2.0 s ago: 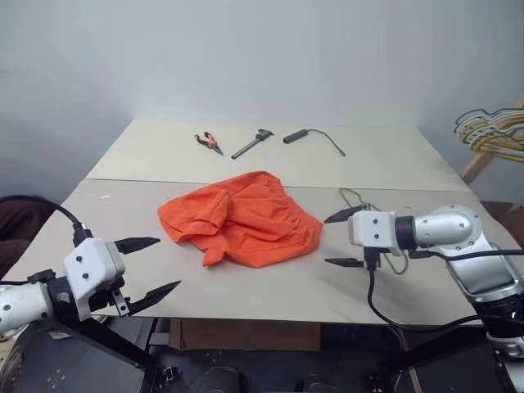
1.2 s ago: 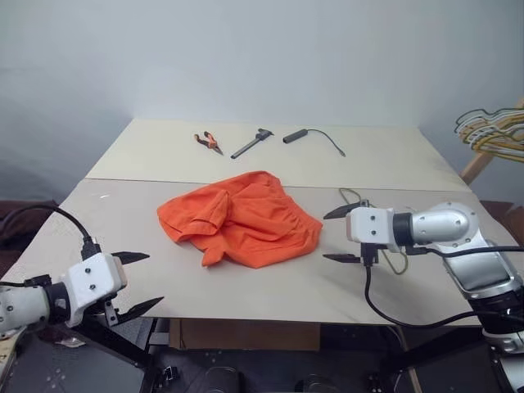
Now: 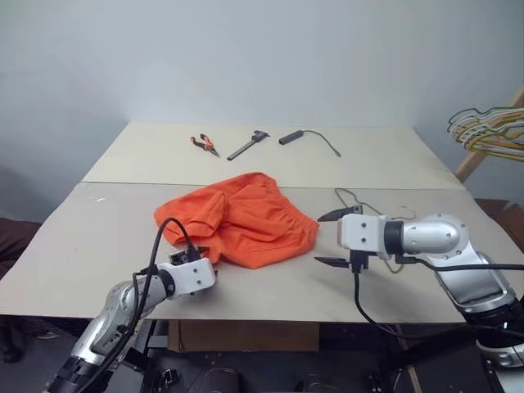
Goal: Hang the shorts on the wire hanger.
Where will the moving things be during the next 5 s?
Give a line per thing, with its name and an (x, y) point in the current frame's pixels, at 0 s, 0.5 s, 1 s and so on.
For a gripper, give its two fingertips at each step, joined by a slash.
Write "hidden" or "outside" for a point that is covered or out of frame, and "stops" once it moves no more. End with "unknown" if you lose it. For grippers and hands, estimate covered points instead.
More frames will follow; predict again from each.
orange shorts: (239, 220) (234, 222) (228, 225) (223, 227) (219, 227) (230, 244) (235, 195) (232, 125) (234, 223) (234, 246) (232, 253)
green wire hanger: (376, 223) (372, 222) (369, 221) (368, 221) (368, 221) (368, 221) (364, 220) (350, 211) stops
left gripper: (210, 248)/(217, 272) (192, 259)/(193, 262) (171, 256)/(171, 260) (152, 253)/(151, 260) (148, 254)/(147, 260) (147, 273)/(146, 278) (172, 166)/(173, 170) (119, 139)/(120, 143) (147, 295)/(147, 299) (147, 317)/(145, 329) (157, 263)/(161, 312)
right gripper: (317, 220)/(314, 258) (315, 219)/(311, 254) (301, 226)/(301, 257) (289, 227)/(295, 259) (291, 241)/(294, 244) (317, 273)/(318, 277) (301, 147)/(302, 151) (314, 113)/(313, 118) (306, 240)/(309, 246) (315, 267)/(318, 271) (331, 214)/(324, 246)

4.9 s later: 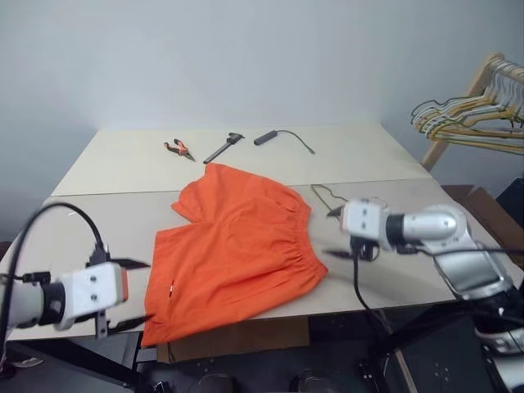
green wire hanger: (350, 215) (353, 214) (347, 216) (341, 217) (320, 156) (269, 135) (264, 147) (263, 144) (236, 126) (223, 115) (232, 123)
left gripper: (151, 265)/(155, 314) (179, 255)/(187, 301) (185, 257)/(192, 305) (190, 251)/(199, 299) (197, 178)/(228, 194) (237, 124)/(238, 131) (246, 124)/(247, 129) (239, 128)/(242, 131) (198, 111)/(201, 114) (178, 98)/(181, 101) (190, 106)/(193, 109)
right gripper: (326, 215)/(323, 251) (352, 210)/(332, 223) (352, 225)/(337, 237) (346, 229)/(342, 233) (324, 186)/(322, 189) (280, 183)/(280, 186) (277, 192)/(278, 195) (279, 185)/(270, 198) (301, 195)/(294, 212) (299, 215)/(299, 229) (282, 220)/(281, 228)

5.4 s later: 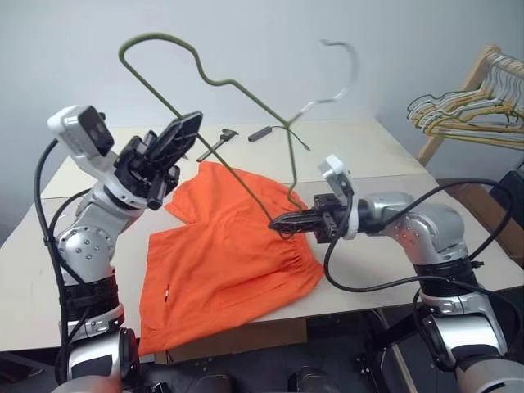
green wire hanger: (239, 129) (269, 115) (339, 227) (361, 256) (358, 255) (355, 253) (345, 249) (335, 239) (342, 235) (349, 245) (344, 246)
left gripper: (200, 112)/(202, 115) (229, 161)/(242, 177) (210, 216)/(222, 251) (224, 227)/(230, 267) (226, 228)/(232, 268) (227, 228)/(235, 269) (226, 226)/(235, 266) (227, 224)/(236, 263) (228, 224)/(238, 263) (230, 226)/(239, 265) (230, 228)/(240, 267)
right gripper: (269, 223)/(268, 227) (278, 209)/(278, 212) (347, 280)/(348, 283) (372, 303)/(372, 306) (367, 299)/(368, 303) (363, 296)/(363, 300) (356, 296)/(356, 299) (351, 283)/(351, 286) (357, 279)/(357, 282) (364, 290)/(364, 293) (359, 290)/(359, 294)

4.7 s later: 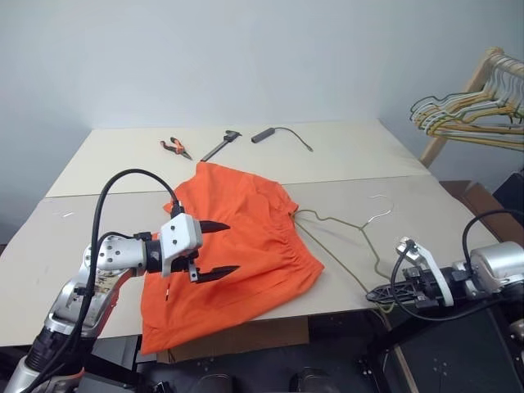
orange shorts: (226, 254) (226, 254) (226, 254) (228, 253) (233, 249) (226, 246) (217, 254) (215, 258) (214, 260) (209, 259) (204, 248)
green wire hanger: (352, 250) (338, 243) (324, 234) (316, 223) (309, 206) (292, 191) (268, 198) (258, 208) (254, 205) (248, 186) (243, 165)
left gripper: (231, 227)/(240, 266) (230, 229)/(239, 267) (228, 230)/(239, 268) (229, 230)/(240, 269) (228, 219)/(241, 258) (225, 172)/(239, 210) (222, 164)/(226, 199) (222, 192)/(218, 213) (212, 194)/(219, 206) (207, 178)/(214, 189) (201, 160)/(209, 172)
right gripper: (366, 296)/(366, 299) (355, 287)/(355, 290) (341, 275)/(341, 278) (330, 262)/(330, 265) (326, 251)/(326, 255) (319, 232)/(319, 235) (305, 230)/(305, 233) (299, 233)/(300, 236) (300, 227)/(299, 234) (310, 205)/(301, 230) (313, 227)/(298, 243)

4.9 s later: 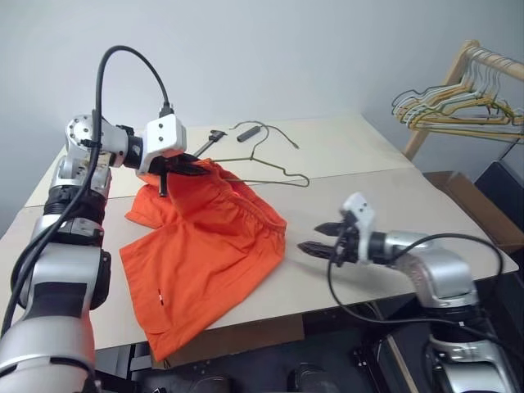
orange shorts: (201, 248) (215, 246) (228, 245) (238, 248) (240, 248) (239, 251) (242, 248) (244, 243) (246, 243) (247, 246) (247, 250)
green wire hanger: (244, 165) (238, 163) (232, 161) (229, 173) (228, 173) (225, 180) (229, 183) (233, 183) (233, 183) (232, 183) (234, 190)
left gripper: (202, 160)/(210, 172) (194, 159)/(203, 171) (185, 158)/(195, 171) (182, 167)/(191, 180) (181, 168)/(191, 181) (178, 176)/(186, 188) (183, 176)/(190, 188) (190, 175)/(197, 187) (192, 175)/(198, 187) (192, 174)/(198, 187) (192, 183)/(199, 196)
right gripper: (314, 228)/(297, 246) (310, 222)/(300, 234) (306, 215)/(303, 222) (310, 211)/(310, 215) (314, 208)/(314, 213) (312, 205)/(312, 209) (305, 197)/(304, 203) (296, 186)/(294, 195) (293, 184)/(289, 202) (292, 183)/(287, 212) (289, 196)/(281, 210)

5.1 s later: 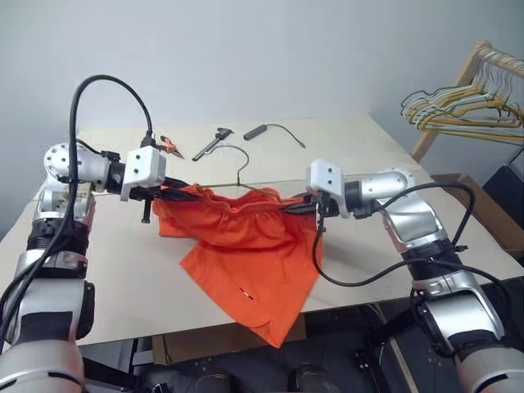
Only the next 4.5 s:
orange shorts: (246, 251) (247, 244) (296, 230) (358, 210) (426, 202) (429, 204) (430, 207) (431, 212) (431, 215) (431, 216)
green wire hanger: (234, 192) (244, 182) (329, 175) (427, 166) (508, 160) hidden hidden hidden hidden hidden
left gripper: (192, 185)/(200, 197) (190, 147)/(193, 183) (204, 134)/(213, 173) (214, 111)/(230, 152) (215, 102)/(239, 138) (214, 109)/(240, 146) (216, 113)/(243, 150) (214, 114)/(241, 151) stops
right gripper: (288, 198)/(280, 210) (293, 201)/(289, 206) (351, 195)/(350, 200) (412, 188)/(412, 192) (483, 168)/(483, 173) (512, 161)/(512, 166) outside outside outside outside

